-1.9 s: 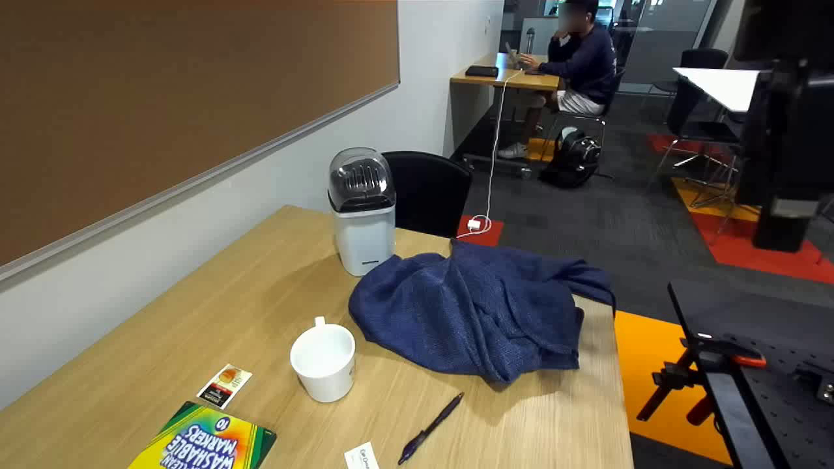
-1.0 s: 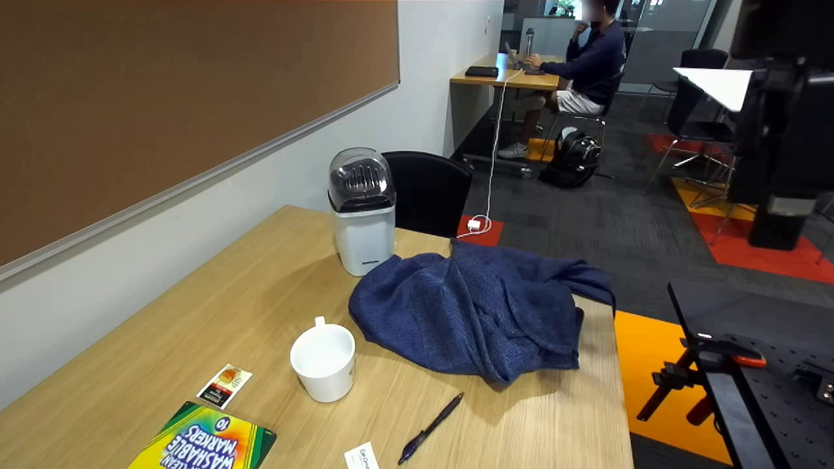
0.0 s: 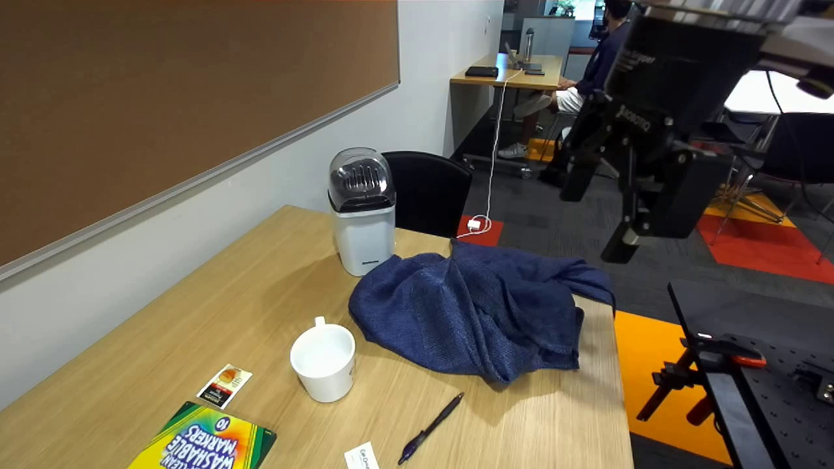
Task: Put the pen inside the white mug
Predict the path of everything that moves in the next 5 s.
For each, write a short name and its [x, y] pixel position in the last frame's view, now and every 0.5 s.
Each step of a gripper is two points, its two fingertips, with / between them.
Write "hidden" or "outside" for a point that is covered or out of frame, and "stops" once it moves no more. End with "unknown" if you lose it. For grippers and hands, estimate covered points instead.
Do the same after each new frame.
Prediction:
gripper: [568, 200]/[609, 255] [504, 232]/[550, 286] [495, 274]/[543, 326] [493, 274]/[541, 325] [475, 306]/[525, 361] [442, 349]/[491, 399] [416, 368]/[463, 411] [406, 392]/[452, 432] [410, 403]/[447, 434] [415, 409]/[443, 433] [422, 421]/[428, 427]

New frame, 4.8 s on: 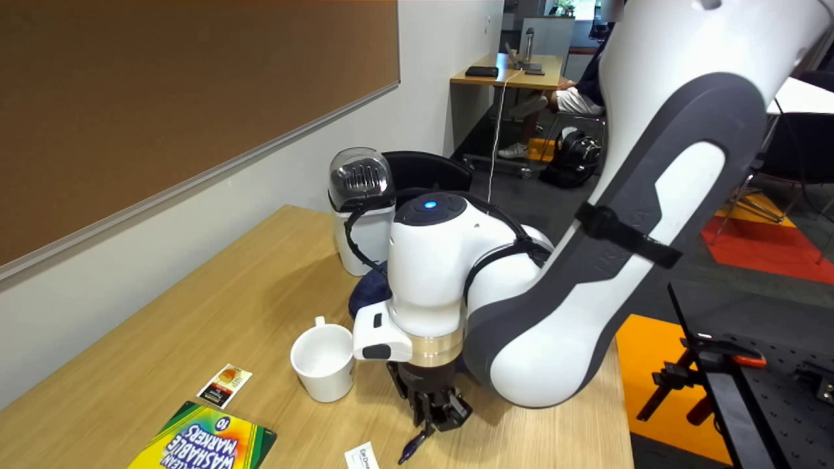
dark blue pen: [431, 429] [431, 429] [430, 429] [418, 426] [388, 392] [393, 340] [414, 315] [429, 311] [443, 309] [414, 294] [383, 287]
gripper: [420, 419]/[431, 429] [418, 417]/[434, 430] [426, 425]/[432, 429] [417, 421]/[423, 426] [389, 386]/[394, 393] [392, 335]/[395, 342] [405, 309]/[408, 316] [438, 303]/[440, 310] [438, 304]/[440, 311] [409, 288]/[412, 294] [383, 282]/[386, 287]

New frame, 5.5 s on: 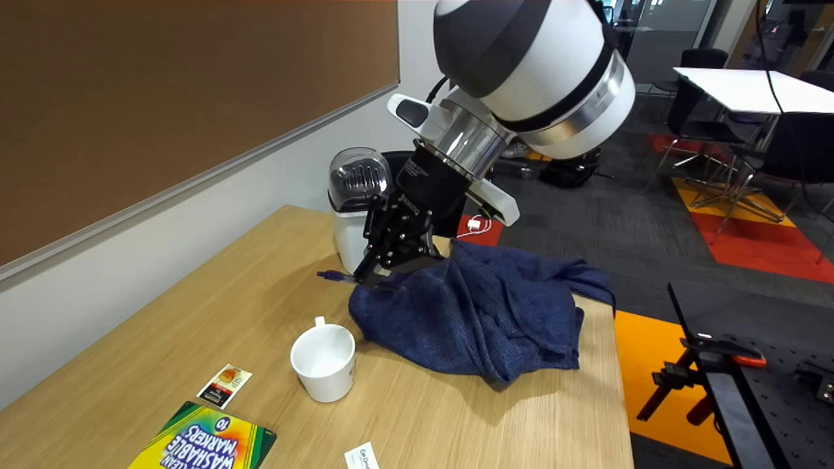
dark blue pen: [361, 280] [341, 283] [317, 280] [292, 277] [290, 304] [291, 317] [292, 326] [308, 338] [332, 351] [339, 354] [339, 354]
gripper: [362, 278]/[366, 284] [345, 281]/[349, 287] [332, 301]/[337, 307] [296, 277]/[300, 283] [297, 308]/[300, 314] [296, 317]/[299, 323] [297, 327]/[300, 333] [299, 335]/[302, 342] [297, 323]/[313, 357] [276, 306]/[298, 355] [253, 251]/[272, 306]

